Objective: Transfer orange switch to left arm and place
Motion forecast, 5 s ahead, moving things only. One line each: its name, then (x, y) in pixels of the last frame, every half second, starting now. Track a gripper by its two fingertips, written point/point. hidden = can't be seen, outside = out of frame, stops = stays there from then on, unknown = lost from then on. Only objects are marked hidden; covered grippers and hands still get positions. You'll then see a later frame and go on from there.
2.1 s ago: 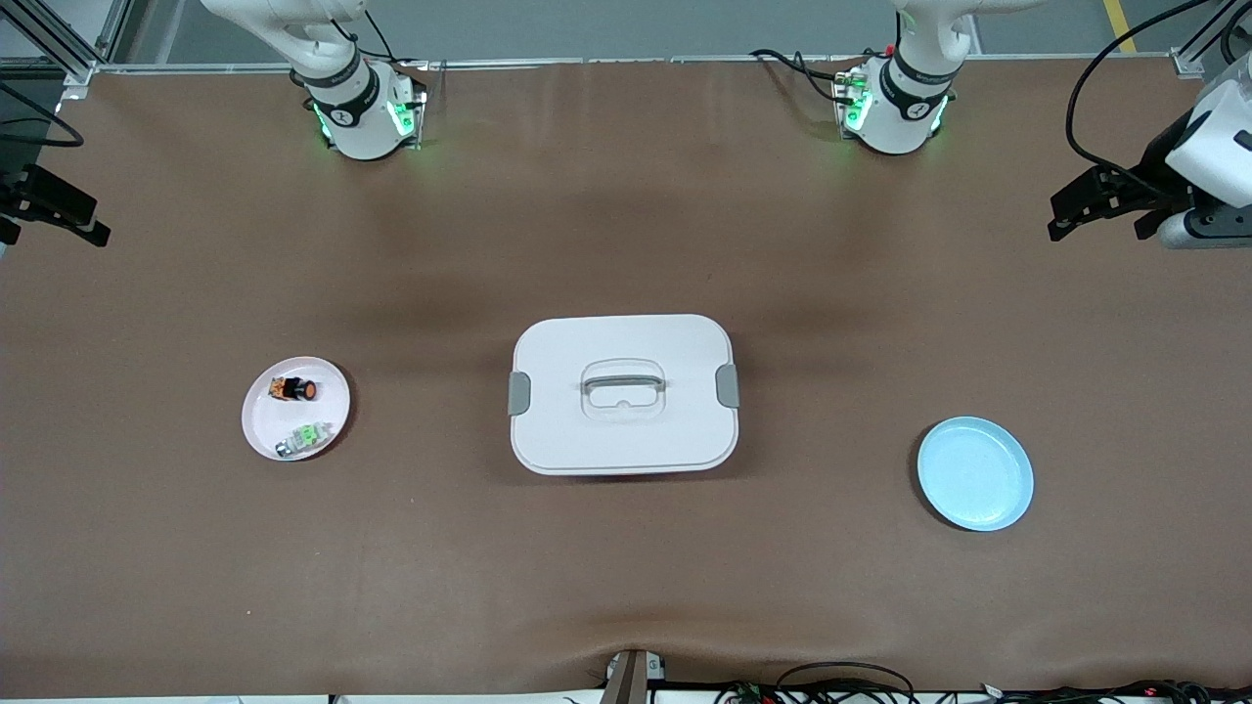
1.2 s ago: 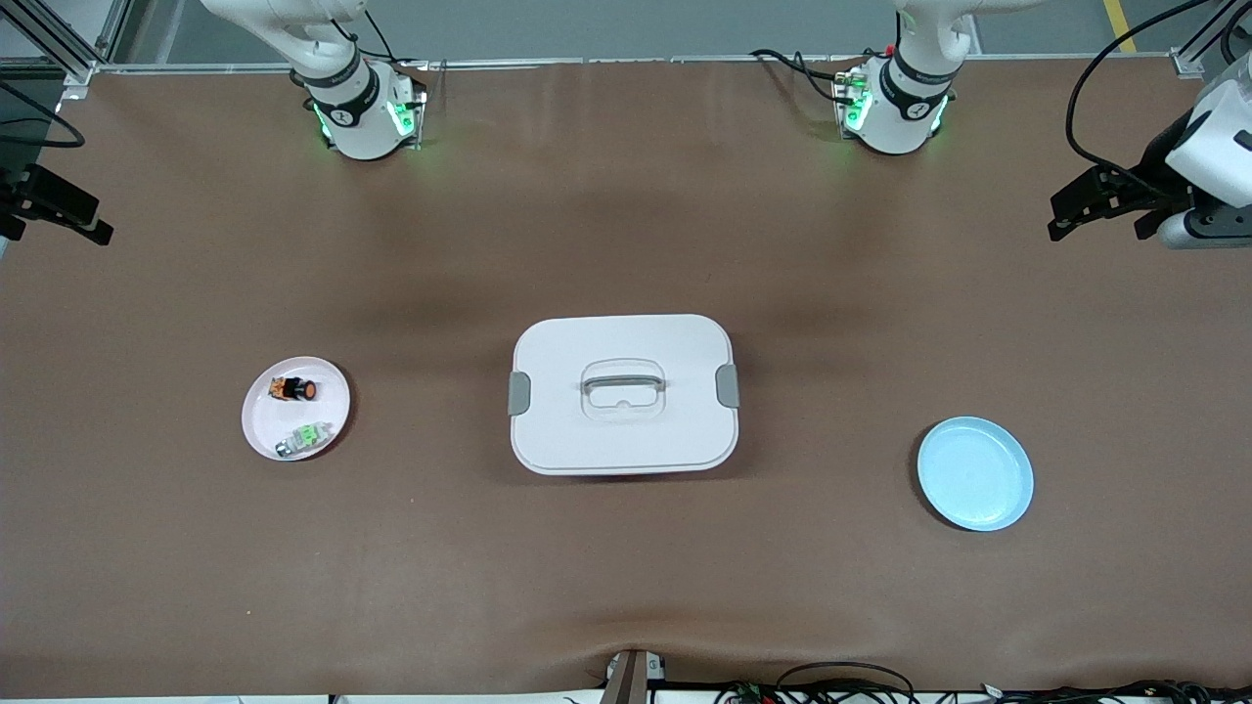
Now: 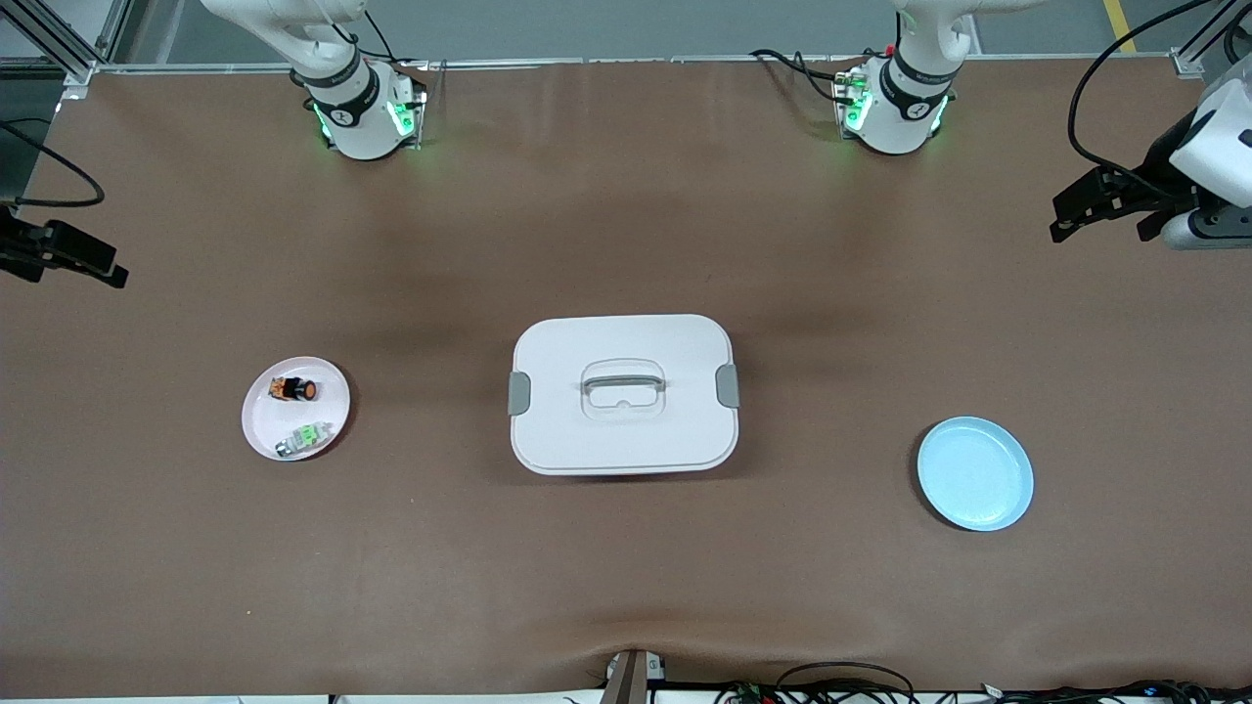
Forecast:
robot's right gripper: (43, 276)/(121, 281) (77, 315)/(149, 320) (101, 333)/(169, 339) (127, 365)/(188, 369) (173, 380)/(229, 384) (216, 381)/(267, 386) (233, 383)/(282, 388) (254, 385)/(300, 390) (263, 385)/(309, 390) stops

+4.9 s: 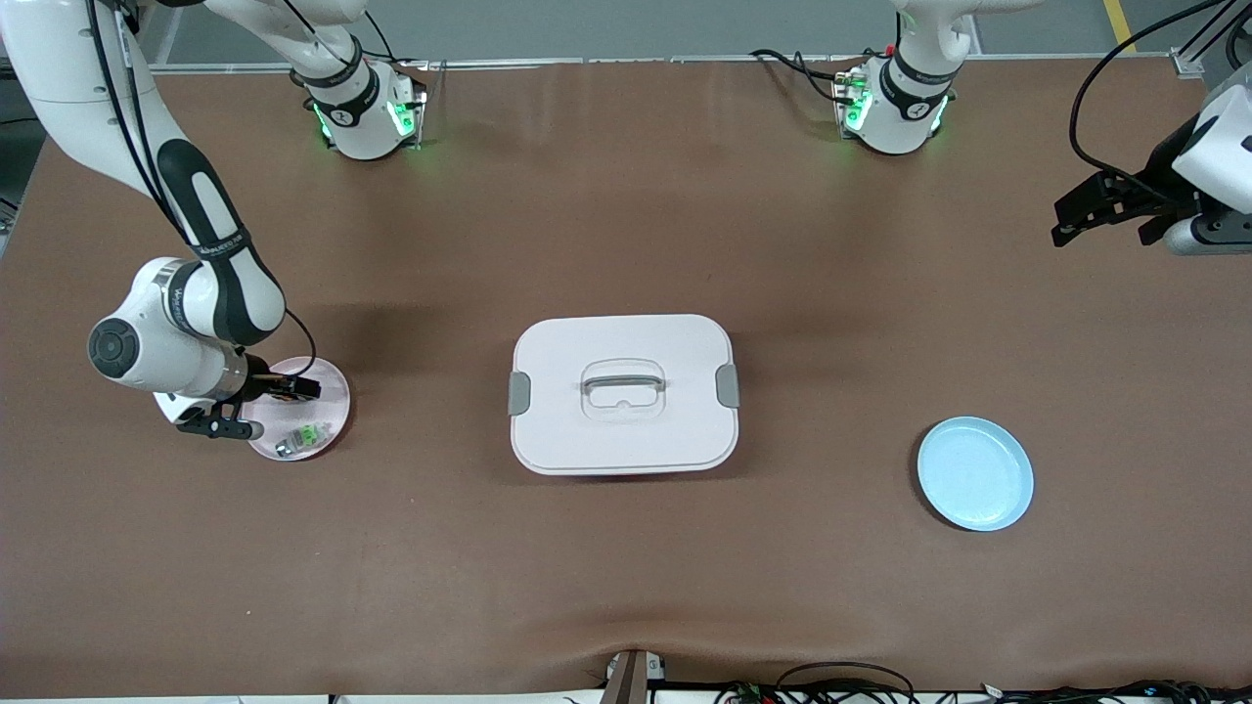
orange and black switch: (293, 389) (293, 389) (291, 386) (284, 380) (286, 372) (335, 360) (387, 346) (457, 323) (483, 309) (523, 303) (559, 311)
robot's left gripper: (1057, 240)/(1137, 239) (1057, 240)/(1137, 239) (1057, 240)/(1137, 239) (1058, 238)/(1140, 238) (1009, 203)/(1091, 214) (912, 162)/(979, 179) (831, 196)/(880, 214) (707, 248)/(754, 250) (627, 285)/(674, 279) (577, 286)/(625, 279) (554, 281)/(602, 276)
robot's right gripper: (268, 387)/(313, 392) (275, 388)/(311, 392) (277, 386)/(311, 390) (266, 374)/(299, 385) (274, 358)/(303, 381) (327, 339)/(352, 373) (385, 326)/(407, 367) (456, 307)/(473, 354) (485, 291)/(497, 344) (526, 279)/(535, 334) (568, 285)/(576, 339)

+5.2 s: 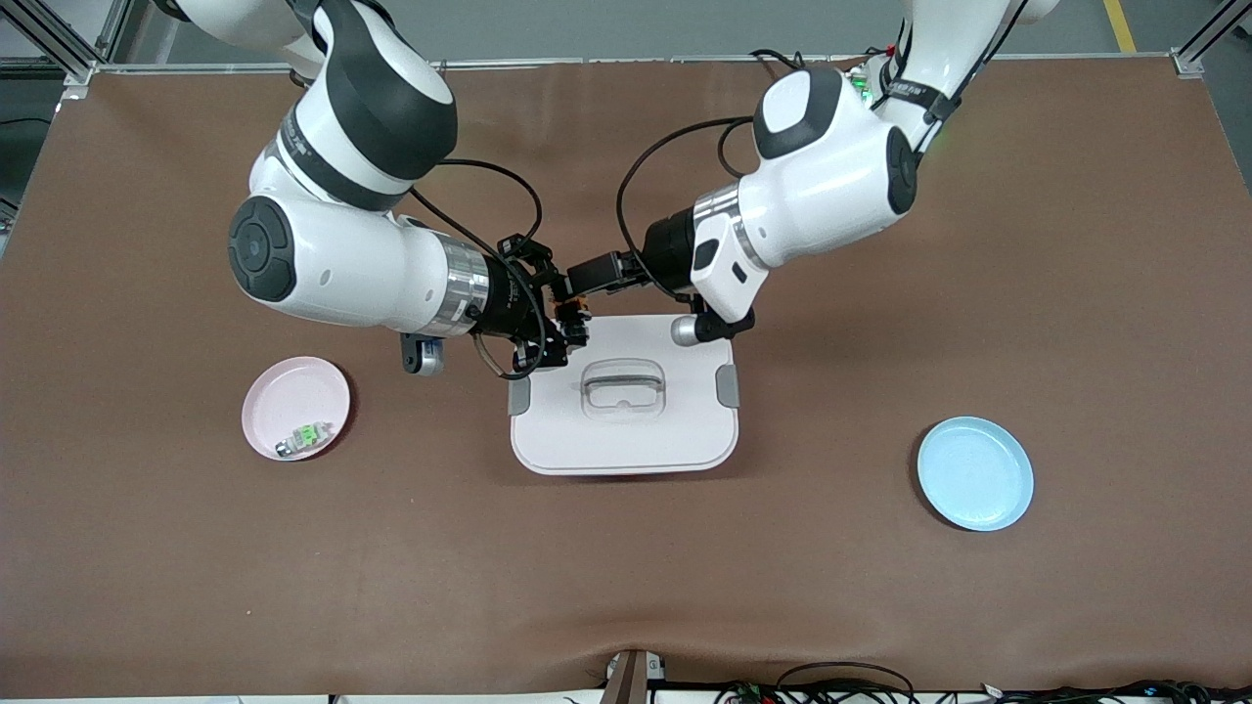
orange and black switch: (569, 315) (567, 315) (575, 319) (577, 321) (579, 323) (587, 324) (642, 322) (740, 312) (872, 290) (936, 323) (1000, 356)
robot's left gripper: (555, 291)/(602, 285) (558, 309)/(604, 300) (554, 309)/(581, 304) (556, 311)/(575, 309) (559, 314)/(577, 312) (562, 316)/(579, 313) (622, 312)/(639, 309) (725, 297)/(743, 298) (851, 275)/(877, 276) (974, 287)/(1000, 282) (1023, 335)/(1046, 322)
robot's right gripper: (572, 287)/(580, 341) (573, 287)/(581, 342) (577, 289)/(585, 344) (580, 292)/(587, 346) (578, 285)/(586, 358) (569, 291)/(577, 365) (474, 301)/(500, 369) (348, 308)/(391, 358) (242, 338)/(306, 351) (135, 353)/(207, 348) (108, 354)/(185, 349)

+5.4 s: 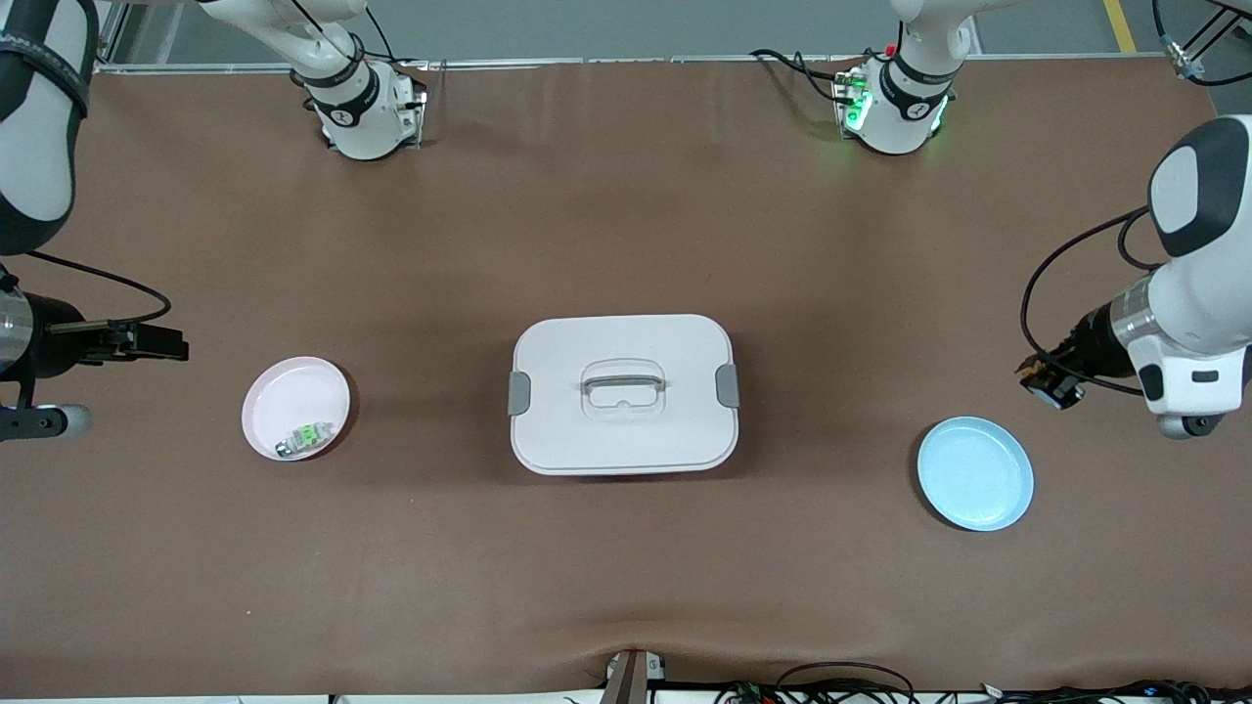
orange and black switch: (1047, 381) (1039, 428) (1021, 452) (999, 467) (984, 466) (977, 464) stops
robot's left gripper: (1028, 384)/(1043, 365) (1029, 439)/(1034, 417) (1017, 465)/(1018, 442) (998, 483)/(996, 461) (979, 478)/(977, 457) (972, 474)/(970, 454) (969, 473)/(967, 453) (966, 472)/(965, 452) (972, 488)/(968, 438) (978, 500)/(973, 446) (978, 500)/(973, 446)
robot's right gripper: (104, 356)/(182, 352) (102, 357)/(184, 352) (15, 309)/(107, 310) (14, 314)/(107, 313) (12, 305)/(104, 303) (20, 297)/(110, 295) (35, 277)/(120, 276) (34, 268)/(116, 277) (14, 258)/(95, 265) (3, 238)/(88, 242) (9, 238)/(92, 242)

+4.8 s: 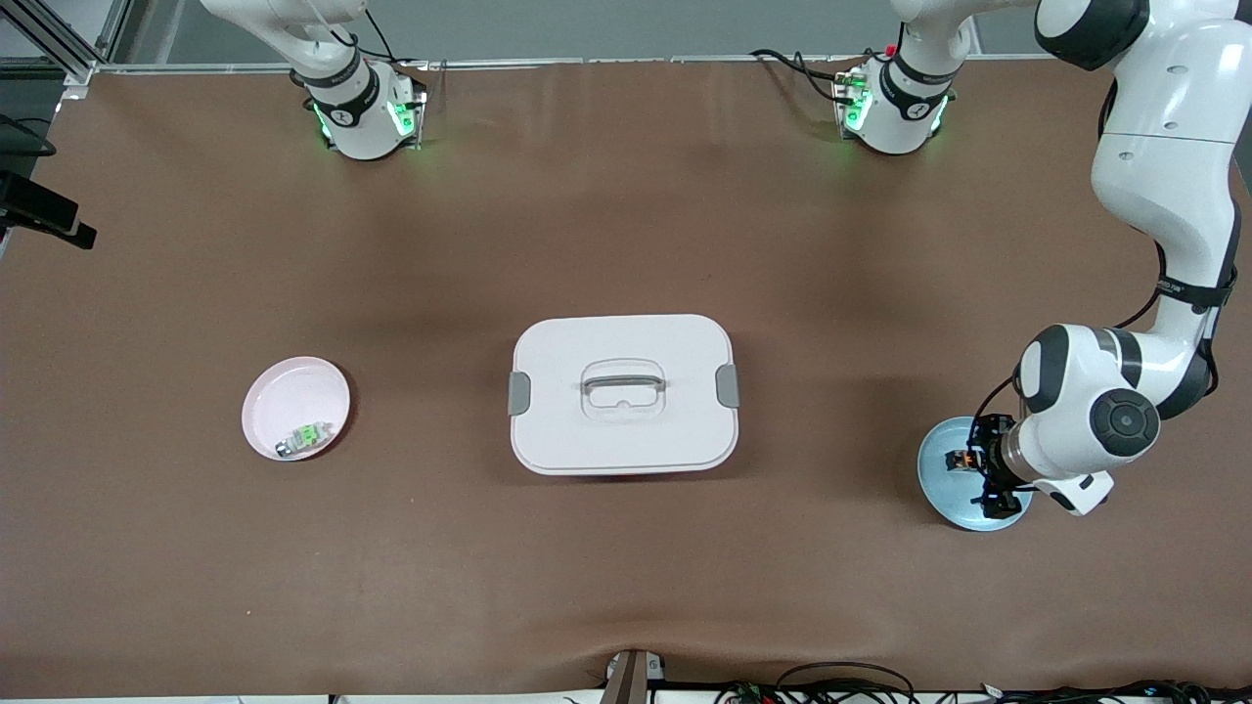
robot's left gripper: (978, 500)/(973, 446) (972, 500)/(968, 446) (975, 494)/(985, 441) (968, 476)/(1004, 438) (964, 462)/(1016, 443) (971, 449)/(1030, 441) (1019, 399)/(1084, 389) (1036, 358)/(1106, 348) (1038, 324)/(1111, 315) stops

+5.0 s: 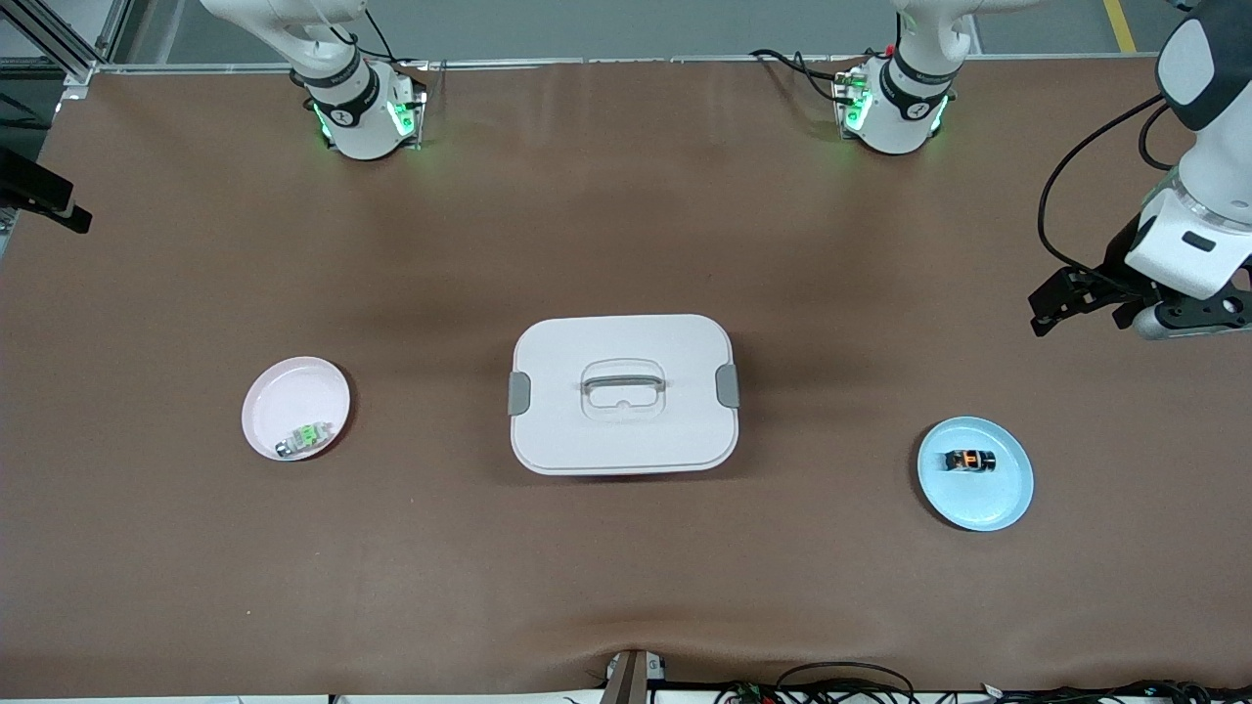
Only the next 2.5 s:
robot's left gripper: (1038, 331)/(1114, 323) (1034, 338)/(1111, 332) (1042, 332)/(1122, 326) (1065, 296)/(1147, 288) (1068, 275)/(1151, 267) (1063, 272)/(1145, 265)

